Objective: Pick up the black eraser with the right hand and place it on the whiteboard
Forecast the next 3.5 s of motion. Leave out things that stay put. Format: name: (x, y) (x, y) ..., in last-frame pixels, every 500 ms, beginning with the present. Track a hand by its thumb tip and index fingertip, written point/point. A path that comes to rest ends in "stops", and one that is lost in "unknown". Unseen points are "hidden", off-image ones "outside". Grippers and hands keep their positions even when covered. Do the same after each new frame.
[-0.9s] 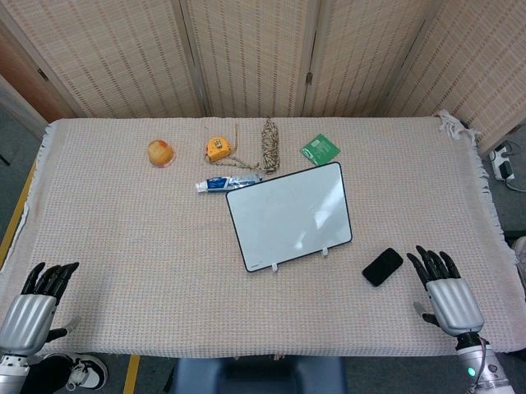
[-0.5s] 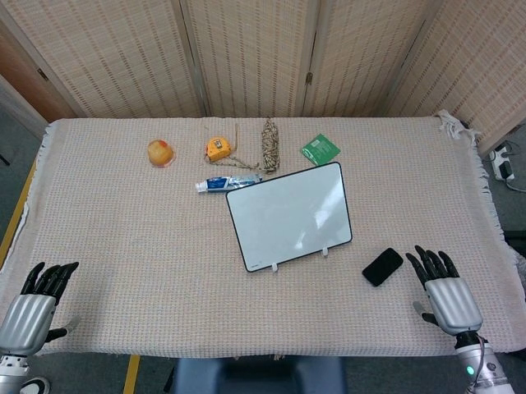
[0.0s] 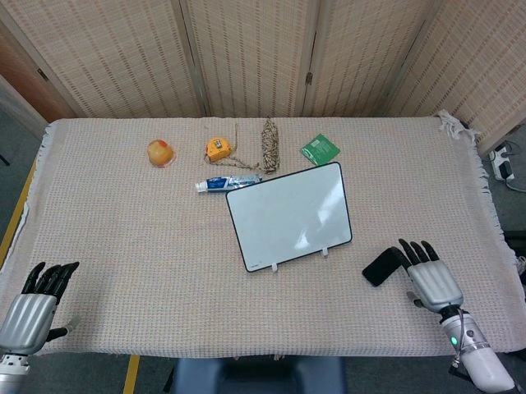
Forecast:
black eraser: (382, 267) (382, 267) (382, 265) (370, 251) (339, 226) (324, 212) (319, 207) (319, 207)
left robot hand: (78, 318)/(78, 263) (78, 318)/(77, 263) (77, 318)/(76, 263) (77, 318)/(76, 263) (76, 320)/(74, 263) (74, 319)/(70, 263) stops
right robot hand: (408, 293)/(392, 248) (397, 283)/(380, 242) (387, 278)/(375, 248) (373, 265)/(364, 236) (343, 240)/(334, 212) (328, 228)/(318, 194) (326, 231)/(314, 190) (332, 242)/(319, 199)

